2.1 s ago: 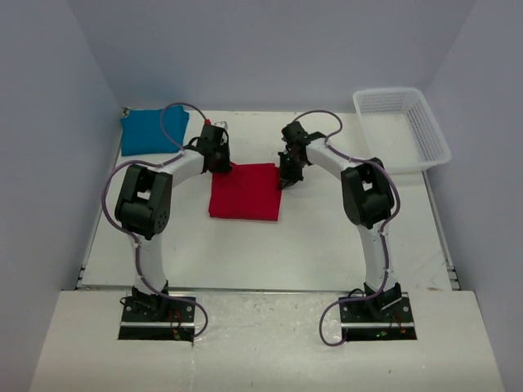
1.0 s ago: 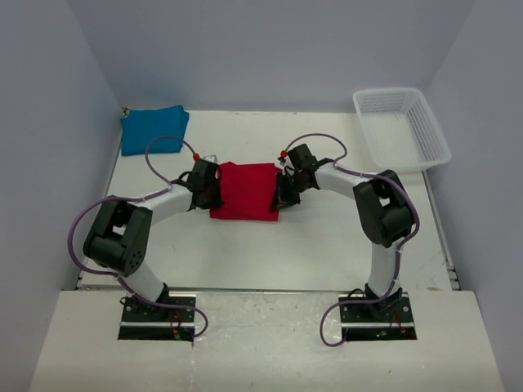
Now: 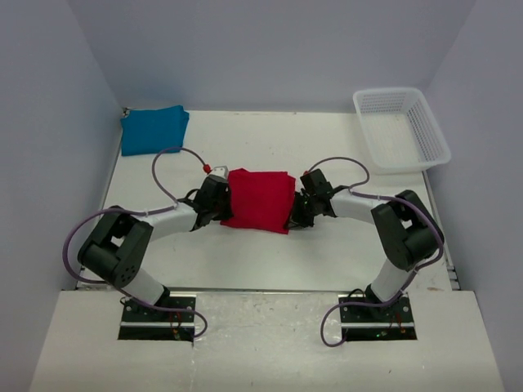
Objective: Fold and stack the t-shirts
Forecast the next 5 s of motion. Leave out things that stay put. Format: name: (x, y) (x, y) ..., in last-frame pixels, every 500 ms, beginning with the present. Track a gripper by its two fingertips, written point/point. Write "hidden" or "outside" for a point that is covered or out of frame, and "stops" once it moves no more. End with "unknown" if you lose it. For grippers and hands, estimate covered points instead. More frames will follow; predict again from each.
robot's left gripper: (231, 213)/(231, 213) (227, 225)/(228, 225) (213, 195)/(234, 193) (202, 214)/(222, 209) (202, 214)/(219, 209) (202, 211)/(219, 206) (190, 186)/(207, 179) (191, 190)/(206, 183) (193, 191)/(208, 184) (192, 195)/(207, 188) (192, 198)/(206, 189)
robot's right gripper: (285, 227)/(285, 227) (300, 228)/(300, 228) (296, 205)/(296, 205) (279, 194)/(279, 194) (272, 208)/(272, 208) (262, 236)/(267, 233) (252, 255)/(258, 245) (229, 254)/(229, 244) (228, 237)/(229, 227) (229, 231)/(229, 231) (233, 222)/(233, 222)

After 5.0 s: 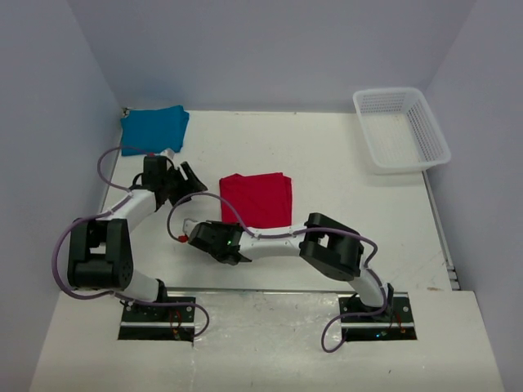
robot's left gripper: (191, 197)/(206, 188) (204, 207)/(216, 198) (213, 218)/(221, 207) (220, 218)/(226, 207) (221, 217)/(227, 205) (214, 215)/(222, 202) (213, 211)/(221, 197) (217, 210)/(223, 195) (227, 209)/(233, 194) (229, 202)/(234, 188) (230, 201)/(233, 193)
robot's right gripper: (233, 223)/(233, 223) (234, 216)/(234, 216) (235, 214)/(235, 214) stops

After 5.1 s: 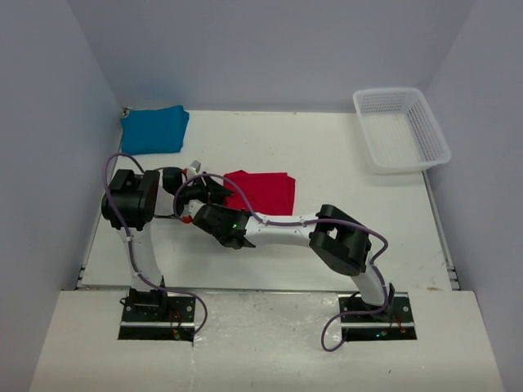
red folded t-shirt: (258, 197) (258, 197) (258, 197) (258, 197) (258, 197) (258, 197) (250, 191) (235, 168) (224, 145) (214, 133) (204, 121)
robot's left gripper: (231, 200)/(233, 194) (231, 200)/(233, 197) (231, 199)/(233, 196) (232, 197)/(232, 196) (232, 196)/(232, 196) (232, 194)/(232, 194) (226, 186)/(226, 186) (216, 155)/(217, 155) (212, 130)/(212, 130) (203, 115)/(203, 115) (196, 106)/(197, 106)
robot's right gripper: (237, 210)/(237, 210) (237, 209)/(237, 209) (237, 209)/(237, 209) (238, 209)/(238, 209) (237, 211)/(239, 207) (258, 204)/(274, 193) (285, 229)/(302, 220) (289, 236)/(304, 228) (293, 243)/(308, 234) stops

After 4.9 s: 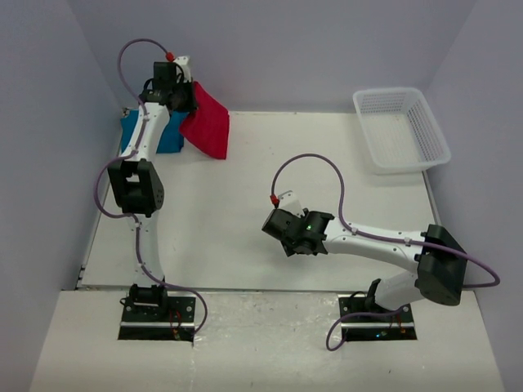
red folded t-shirt: (205, 122) (197, 116) (183, 113) (175, 111) (172, 111) (170, 112) (166, 111) (161, 108) (158, 112) (156, 121) (153, 125)
robot's left gripper: (197, 107)/(198, 107) (190, 101)/(190, 101) (178, 98)/(179, 98) (166, 95)/(166, 95) (163, 95)/(164, 95) (161, 98)/(162, 98) (150, 101)/(150, 101) (151, 101)/(151, 101) (147, 90)/(148, 90) (147, 103)/(148, 103) (132, 115)/(132, 115)

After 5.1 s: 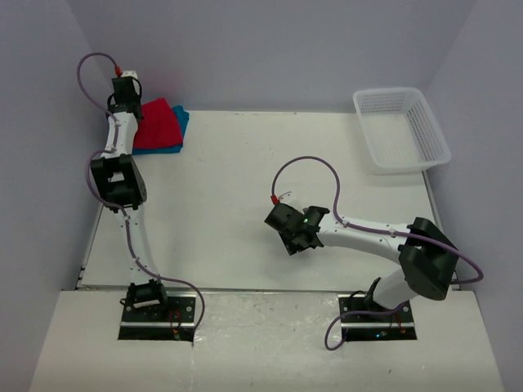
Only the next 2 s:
robot's left gripper: (130, 117)/(130, 117) (101, 118)/(119, 115) (149, 83)/(173, 78) (192, 143)/(214, 140) (194, 160)/(217, 157)
robot's right gripper: (295, 245)/(310, 238) (295, 246)/(309, 238) (296, 225)/(312, 220) (298, 212)/(316, 208) (295, 207)/(314, 202)

